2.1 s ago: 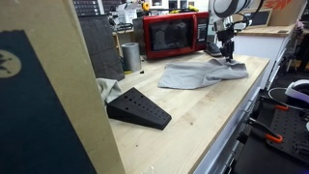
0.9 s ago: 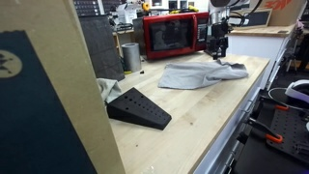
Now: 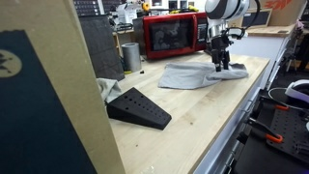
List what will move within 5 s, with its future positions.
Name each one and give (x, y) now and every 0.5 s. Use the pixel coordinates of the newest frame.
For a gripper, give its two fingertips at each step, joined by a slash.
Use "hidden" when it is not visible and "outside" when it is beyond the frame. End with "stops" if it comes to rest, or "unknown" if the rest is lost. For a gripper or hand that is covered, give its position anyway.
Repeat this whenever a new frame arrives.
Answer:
grey cloth: (201, 74) (201, 74) (200, 75) (199, 76) (199, 76) (199, 76) (199, 76) (200, 77) (203, 79) (208, 81) (208, 81)
gripper: (226, 71)/(219, 72) (226, 73)/(222, 73) (219, 75)/(218, 75) (224, 76)/(225, 77) (228, 74)/(228, 74) (228, 72)/(230, 74) (230, 73)/(230, 74) (238, 80)/(239, 80) (256, 79)/(256, 79) (253, 68)/(269, 65) (216, 52)/(233, 52)

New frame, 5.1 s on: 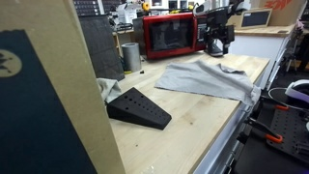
grey cloth: (208, 81) (208, 81) (205, 81) (202, 81) (198, 80) (195, 80) stops
gripper: (211, 53)/(225, 54) (177, 67)/(178, 72) (168, 74)/(167, 76) (167, 74)/(166, 75) (162, 73)/(161, 73) (161, 67)/(159, 70) (178, 61)/(172, 66) (200, 63)/(190, 67) (215, 65)/(202, 68) (223, 67)/(209, 70) (233, 67)/(218, 70)

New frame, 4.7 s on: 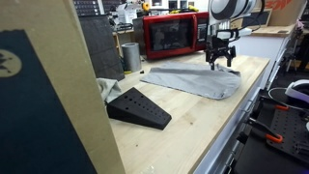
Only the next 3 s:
gripper: (228, 67)/(214, 70) (236, 67)/(221, 71) (241, 65)/(226, 71) (251, 57)/(238, 66) (253, 53)/(241, 64) (234, 46)/(223, 56) (208, 48)/(199, 54)

